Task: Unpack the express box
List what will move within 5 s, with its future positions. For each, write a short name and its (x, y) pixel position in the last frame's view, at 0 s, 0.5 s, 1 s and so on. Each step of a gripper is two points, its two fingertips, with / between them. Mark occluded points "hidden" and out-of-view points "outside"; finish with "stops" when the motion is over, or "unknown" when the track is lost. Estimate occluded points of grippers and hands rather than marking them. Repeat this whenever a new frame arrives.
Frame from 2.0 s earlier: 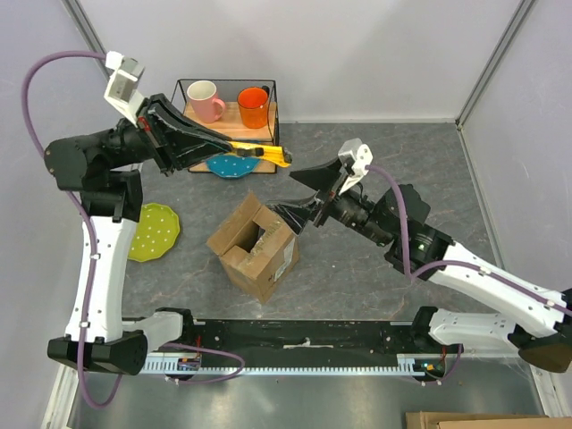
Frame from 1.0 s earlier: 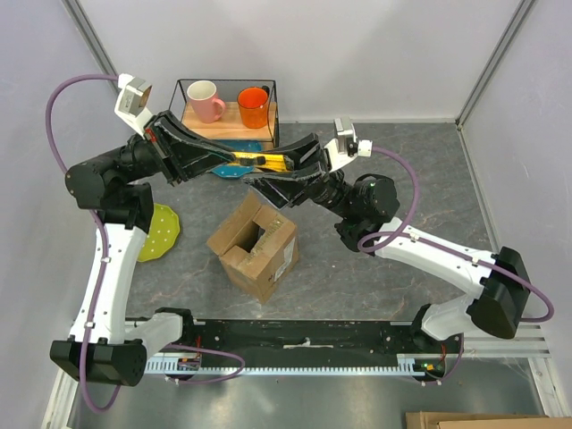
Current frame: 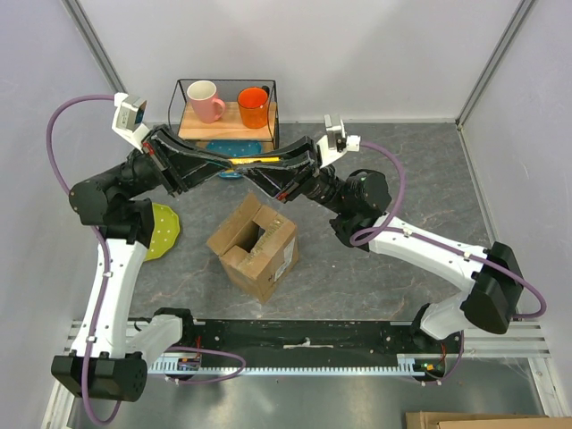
yellow utility knife: (256, 163) (256, 174) (257, 178) (257, 177) (257, 179) (258, 182) (260, 183) (263, 184) (262, 185) (257, 184) (264, 182)
robot's left gripper: (233, 161)/(233, 161) (235, 176)/(235, 176) (236, 181)/(236, 181) (243, 193)/(239, 203) (243, 191)/(239, 207) (244, 195)/(240, 215) (243, 207)/(243, 208) (245, 208)/(245, 209) (244, 208)/(244, 208) (244, 209)/(244, 210) (246, 199)/(242, 223)
robot's right gripper: (237, 164)/(237, 159) (240, 176)/(242, 164) (241, 170)/(242, 167) (250, 166)/(251, 163) (252, 167)/(253, 164) (249, 174)/(249, 172) (245, 183)/(246, 181) (248, 206)/(250, 176) (253, 211)/(254, 184) (239, 194)/(238, 190) (242, 193)/(242, 189)

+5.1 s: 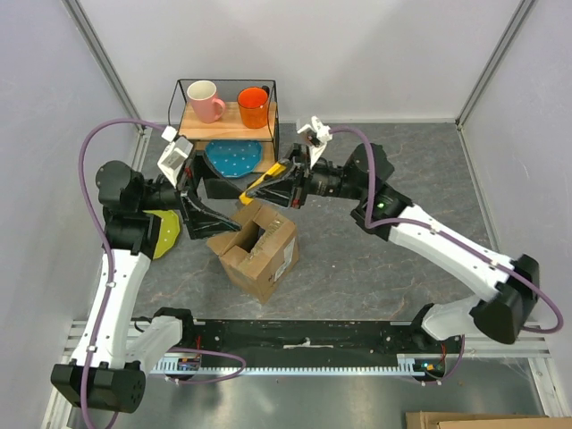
yellow utility knife: (265, 181) (320, 200) (326, 211) (329, 212) (324, 214) (308, 213) (291, 212) (285, 200) (290, 186) (287, 185) (281, 188)
robot's left gripper: (246, 195)/(241, 224) (246, 180)/(241, 210) (236, 91)/(225, 130) (187, 16)/(215, 84) (209, 169)/(227, 205) (189, 221)/(199, 235) (212, 250)/(217, 260) (222, 258)/(228, 272) (200, 246)/(211, 269) (188, 215)/(202, 236) (235, 179)/(239, 200)
robot's right gripper: (248, 190)/(248, 185) (307, 203)/(310, 200) (315, 211)/(318, 209) (314, 213)/(317, 211) (320, 221)/(323, 220) (304, 228)/(307, 228) (283, 215)/(287, 215) (268, 194)/(272, 193) (284, 182)/(287, 181) (292, 191)/(296, 190) (279, 191)/(282, 191)

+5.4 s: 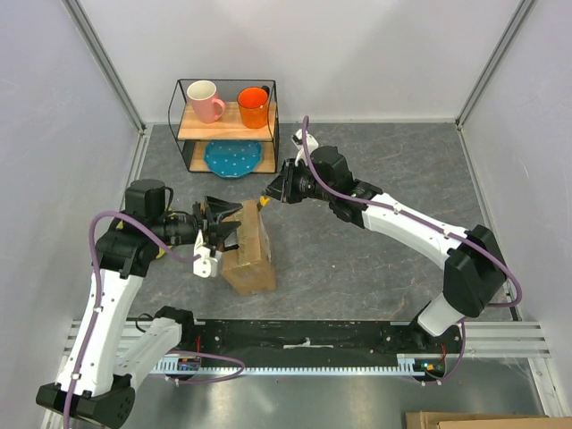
yellow utility knife: (276, 190) (276, 190) (273, 192) (268, 187) (281, 180) (296, 171) (324, 177) (330, 215) (308, 263) (290, 287) (282, 294)
brown cardboard box: (245, 248) (244, 247) (241, 247) (242, 251) (243, 257) (244, 263) (242, 262) (246, 270) (252, 292) (252, 304) (251, 307)
robot's left gripper: (242, 206)/(241, 222) (234, 225)/(229, 238) (243, 230)/(239, 243) (254, 234)/(251, 245) (265, 234)/(258, 257) (263, 241)/(260, 251) (255, 235)/(253, 245) (259, 236)/(258, 247) (264, 251)/(263, 262) (264, 260)/(262, 272) (263, 263)/(262, 274)
robot's right gripper: (265, 191)/(268, 191) (264, 191)/(267, 191) (261, 194)/(264, 193) (253, 191)/(256, 191) (244, 196)/(247, 196) (268, 186)/(271, 186) (313, 178)/(316, 177) (312, 220)/(313, 215) (290, 271)/(288, 265) (270, 294)/(268, 288) (263, 301)/(261, 295)

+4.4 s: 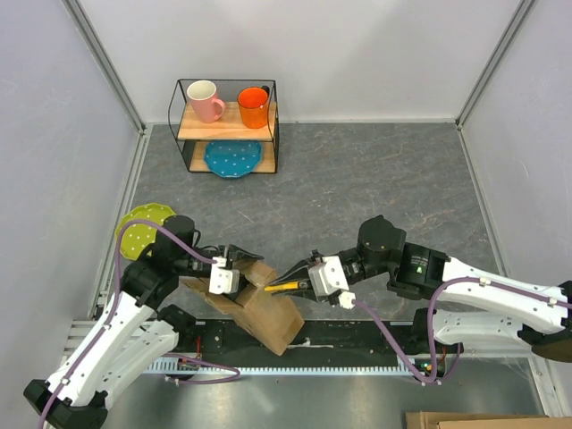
yellow utility knife: (290, 286) (283, 294) (280, 291) (279, 292) (279, 293) (278, 294) (283, 293) (288, 291) (299, 281) (321, 261) (310, 271)
brown cardboard box: (252, 304) (251, 307) (251, 308) (251, 309) (252, 310) (252, 310) (252, 311) (253, 313) (254, 302) (252, 257) (255, 257)
robot's left gripper: (264, 260)/(263, 271) (264, 262)/(262, 274) (263, 264)/(262, 275) (263, 266)/(262, 277) (263, 267)/(261, 278) (263, 267)/(261, 278) (262, 267)/(261, 279) (261, 274)/(260, 284) (261, 260)/(261, 266) (252, 230)/(252, 230) (256, 209)/(256, 209)
robot's right gripper: (271, 292)/(269, 286) (264, 301)/(261, 295) (261, 298)/(259, 292) (259, 298)/(256, 292) (259, 298)/(256, 292) (260, 298)/(258, 292) (263, 297)/(260, 292) (272, 289)/(270, 284) (281, 279)/(279, 273) (304, 260)/(304, 253) (294, 279)/(294, 273)

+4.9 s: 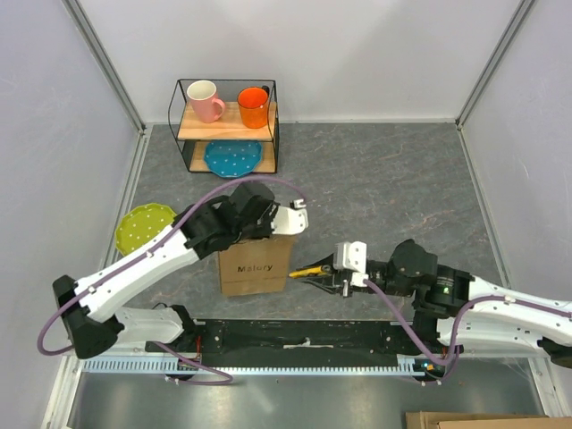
yellow utility knife: (311, 272) (302, 264) (297, 253) (298, 243) (299, 239) (291, 220) (283, 198) (306, 183) (322, 188) (304, 193) (285, 194)
brown cardboard box: (256, 258) (253, 250) (252, 246) (252, 244) (252, 244) (251, 246) stops
robot's left gripper: (257, 211)/(257, 211) (243, 201)/(243, 201) (245, 219)/(249, 223) (249, 220)/(269, 244) (177, 181)/(208, 205) (183, 207)/(205, 230) (219, 239)/(229, 265) (215, 229)/(219, 264) (224, 218)/(216, 251) (247, 244)/(229, 272) (247, 243)/(227, 268)
robot's right gripper: (295, 275)/(295, 269) (293, 274)/(296, 271) (284, 250)/(287, 247) (289, 239)/(292, 238) (291, 236)/(294, 235) (286, 230)/(289, 229) (269, 209)/(272, 208) (287, 193)/(291, 192) (314, 182)/(317, 181) (296, 204)/(299, 204) (263, 199)/(265, 199)

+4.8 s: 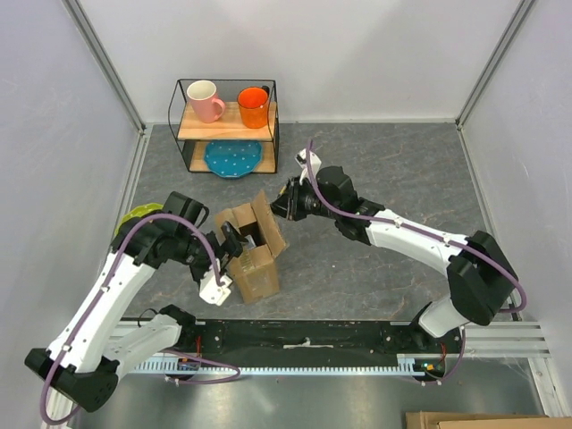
yellow utility knife: (282, 196) (290, 189) (298, 183) (313, 190) (314, 213) (310, 233) (301, 248) (295, 259) (290, 256) (288, 245) (288, 234)
brown cardboard box: (251, 249) (246, 249) (241, 249) (240, 260) (254, 245) (260, 239) (258, 241) stops
robot's left gripper: (248, 243)/(228, 270) (244, 242)/(223, 267) (232, 249)/(220, 262) (229, 268)/(219, 280) (254, 221)/(241, 254) (251, 228)/(238, 262) (260, 209)/(255, 237) (267, 197)/(266, 201) (266, 206)/(261, 227) (273, 197)/(268, 220) (277, 194)/(274, 216)
robot's right gripper: (269, 208)/(272, 207) (254, 205)/(257, 204) (268, 199)/(271, 198) (305, 198)/(307, 196) (306, 229)/(308, 227) (298, 242)/(298, 237) (285, 257)/(285, 251) (280, 262)/(279, 257) (275, 259)/(274, 254) (273, 253)/(272, 248) (273, 237)/(274, 232)

